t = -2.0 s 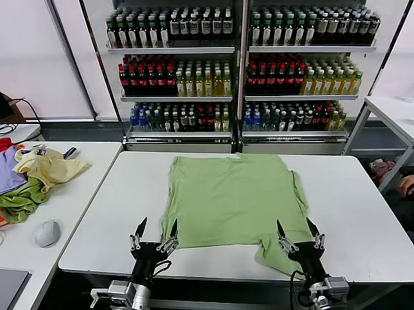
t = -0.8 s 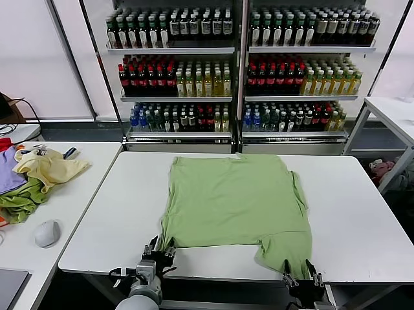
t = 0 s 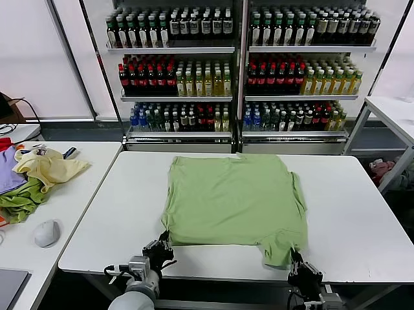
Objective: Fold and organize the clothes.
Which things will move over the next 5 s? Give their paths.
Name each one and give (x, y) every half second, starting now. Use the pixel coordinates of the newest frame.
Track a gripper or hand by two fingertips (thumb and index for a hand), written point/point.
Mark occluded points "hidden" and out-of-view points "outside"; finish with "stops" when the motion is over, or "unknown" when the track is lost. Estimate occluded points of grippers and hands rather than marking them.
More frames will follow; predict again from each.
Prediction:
light green shirt: (237, 203) (237, 193) (235, 187) (233, 185) (233, 185) (233, 185) (233, 185) (233, 190) (235, 199) (236, 210) (236, 219)
human hand: outside outside (411, 132)/(413, 136) (408, 133)/(411, 137) (409, 139)/(412, 143) (406, 143)/(410, 148) (405, 147)/(409, 152) outside outside outside outside
robot's left gripper: (166, 229)/(167, 229) (167, 204)/(168, 204) (172, 194)/(173, 194) (170, 195)/(172, 195) (159, 197)/(175, 199) (161, 203)/(180, 205) (170, 207)/(175, 207) (169, 211)/(171, 211) (163, 223)/(164, 223) (147, 236)/(155, 237) (131, 220)/(156, 223)
robot's right gripper: (295, 237)/(293, 238) (296, 206)/(294, 206) (294, 186)/(292, 186) (285, 179)/(281, 180) (298, 189)/(281, 191) (306, 205)/(285, 205) (299, 211)/(293, 211) (300, 215)/(298, 215) (309, 233)/(307, 233) (322, 235)/(307, 235) (324, 210)/(295, 212)

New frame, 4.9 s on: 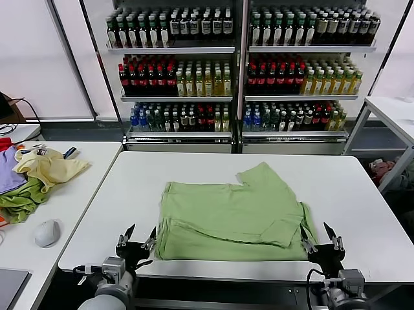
light green shirt: (236, 219) (236, 219) (236, 219) (236, 219) (235, 219) (234, 219) (234, 222) (237, 227) (238, 230) stops
human hand: outside (404, 123)/(411, 120) (395, 123)/(409, 116) (394, 128)/(406, 121) outside outside outside outside outside outside outside
robot's left gripper: (133, 226)/(154, 228) (140, 203)/(166, 205) (156, 185)/(179, 187) (160, 183)/(181, 185) (168, 186)/(179, 187) (173, 188)/(174, 188) (173, 182)/(174, 182) (173, 196)/(174, 196) (172, 213)/(174, 214) (156, 212)/(173, 215) (154, 221)/(176, 223)
robot's right gripper: (324, 217)/(297, 220) (310, 182)/(284, 184) (290, 165)/(268, 167) (281, 167)/(261, 169) (269, 175)/(260, 175) (265, 174)/(264, 174) (275, 166)/(273, 166) (294, 183)/(292, 183) (300, 207)/(297, 207) (309, 214)/(291, 214) (313, 217)/(287, 217)

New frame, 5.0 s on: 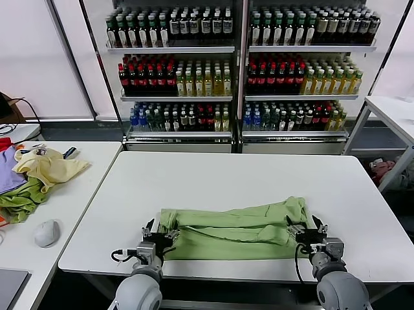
light green shirt: (237, 233) (231, 232) (211, 228) (193, 224) (205, 224) (218, 225) (223, 226) (223, 226) (223, 226) (220, 226) (209, 223)
human hand: outside outside (404, 111)/(384, 134) outside outside outside outside outside outside outside (411, 125)/(409, 143)
robot's left gripper: (154, 221)/(176, 223) (159, 226)/(167, 226) (136, 213)/(138, 213) (136, 193)/(138, 192) (194, 192)/(195, 192) (235, 200)/(238, 199) (241, 208)/(258, 206) (189, 207)/(213, 207) (175, 217)/(196, 217) (182, 220)/(189, 220) (178, 215)/(180, 214)
robot's right gripper: (313, 217)/(287, 217) (314, 216)/(288, 216) (315, 210)/(289, 210) (313, 209)/(287, 210) (314, 210)/(288, 210) (314, 209)/(288, 209) (313, 208)/(288, 208) (310, 208)/(285, 208) (312, 209)/(286, 209) (312, 207)/(286, 207) (311, 205)/(285, 205)

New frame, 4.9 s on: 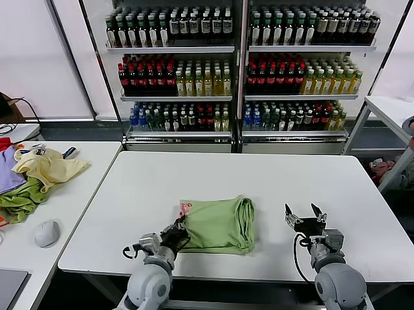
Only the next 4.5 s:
light green shirt: (217, 225) (179, 211) (156, 198) (190, 195) (210, 203) (227, 209) (228, 209) (239, 204) (246, 203) (248, 203)
robot's left gripper: (182, 218)/(184, 218) (142, 193)/(143, 192) (146, 174)/(147, 173) (216, 182)/(217, 181) (249, 186)/(258, 185) (218, 181)/(241, 180) (183, 185)/(208, 184) (174, 190)/(199, 189) (172, 192)/(198, 192) (169, 194)/(195, 194)
robot's right gripper: (311, 206)/(285, 206) (310, 204)/(285, 204) (310, 203)/(285, 203) (312, 201)/(287, 201) (309, 198)/(284, 198) (288, 200)/(264, 201) (270, 206)/(251, 208) (272, 202)/(267, 202) (287, 190)/(276, 191) (312, 193)/(286, 195)

